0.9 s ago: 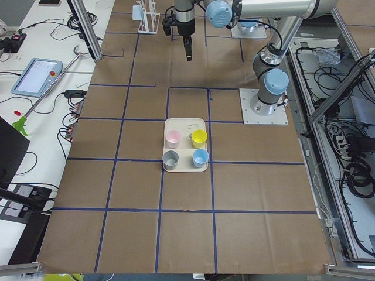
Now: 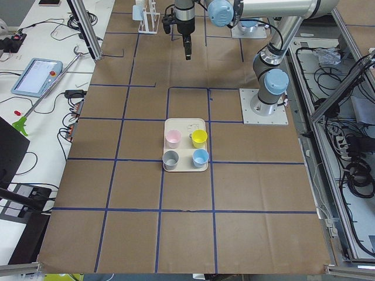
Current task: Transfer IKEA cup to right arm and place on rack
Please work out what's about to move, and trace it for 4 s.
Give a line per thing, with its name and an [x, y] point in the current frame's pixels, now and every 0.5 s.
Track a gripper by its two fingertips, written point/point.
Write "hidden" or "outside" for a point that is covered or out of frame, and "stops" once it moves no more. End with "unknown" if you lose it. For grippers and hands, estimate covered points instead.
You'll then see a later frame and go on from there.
robot's left gripper: [188, 60]/[187, 48] [183, 57]/[181, 45] [181, 54]/[180, 42] stops

